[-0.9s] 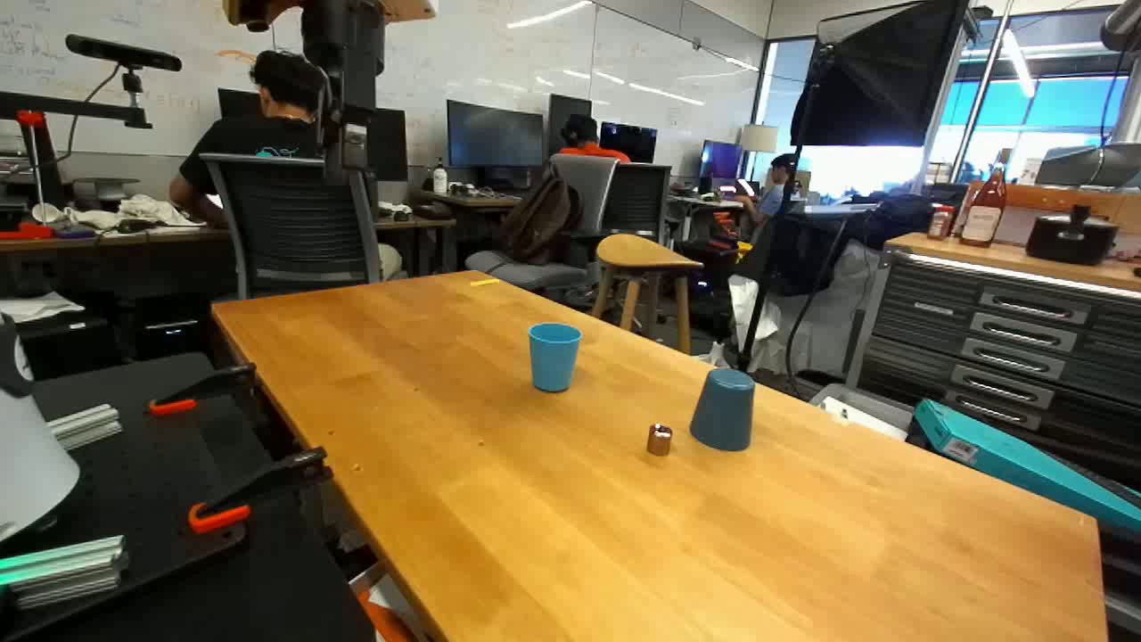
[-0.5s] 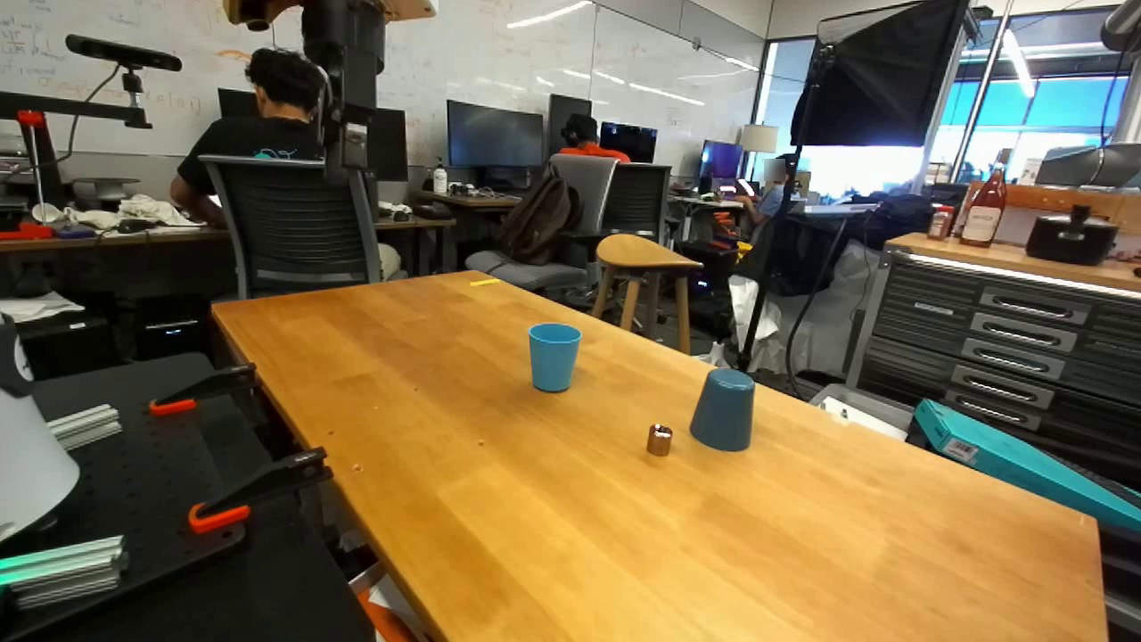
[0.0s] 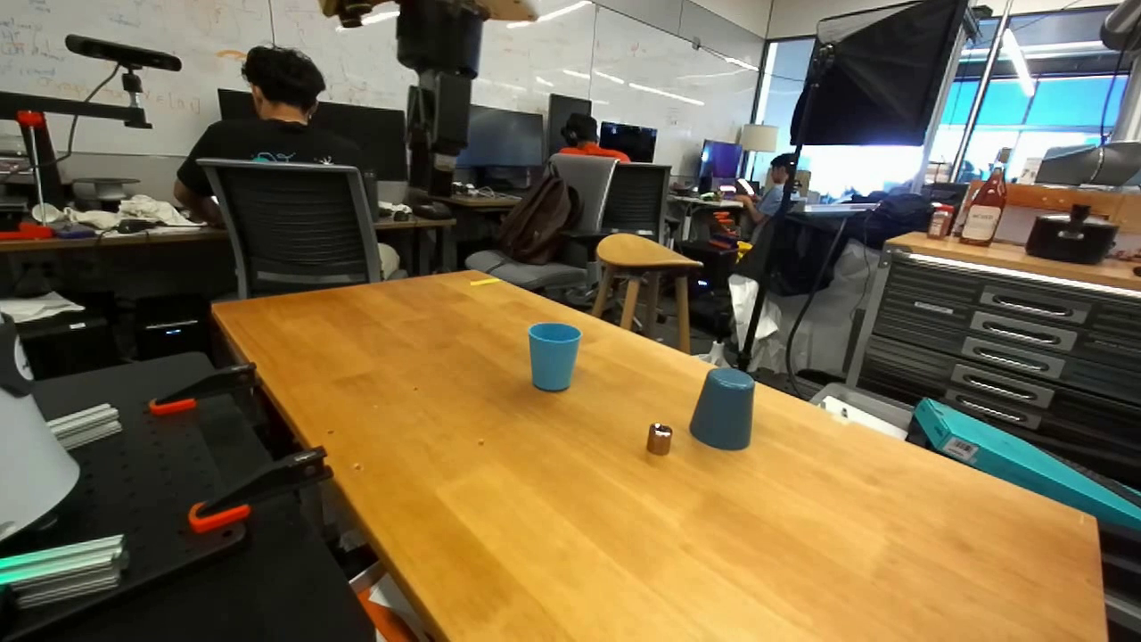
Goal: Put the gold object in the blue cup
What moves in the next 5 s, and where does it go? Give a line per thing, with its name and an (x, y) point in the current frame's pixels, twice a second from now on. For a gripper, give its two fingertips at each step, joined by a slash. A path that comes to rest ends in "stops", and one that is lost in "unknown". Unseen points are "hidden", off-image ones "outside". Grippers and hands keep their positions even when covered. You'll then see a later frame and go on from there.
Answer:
small gold metal cylinder: (658, 439) (658, 439) (658, 439) (658, 439) (658, 439) (658, 439) (658, 438) (658, 437) (657, 435) (640, 415) (633, 340)
gripper: (436, 197)/(416, 191) (508, 237)/(486, 221) (582, 300)/(553, 279) (641, 348)/(614, 324) (628, 381)/(615, 355) (634, 388)/(621, 361) (669, 431)/(656, 401) (666, 461)/(659, 432) (669, 454)/(668, 442) (645, 445)/(645, 433) (647, 353)/(647, 343)

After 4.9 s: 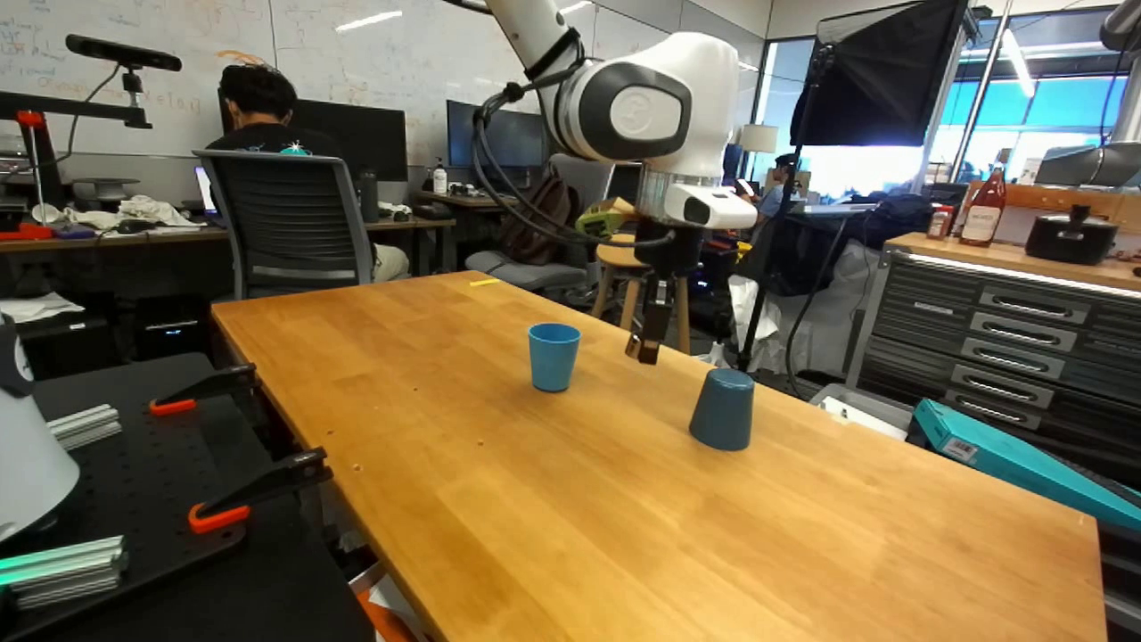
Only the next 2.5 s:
small gold metal cylinder: (638, 346) (603, 300) (575, 297) (551, 305) hidden hidden
gripper: (648, 366)/(648, 356) (614, 306)/(614, 297) (561, 311)/(562, 302) (560, 321)/(561, 311) (561, 334)/(564, 315) (557, 344)/(562, 313)

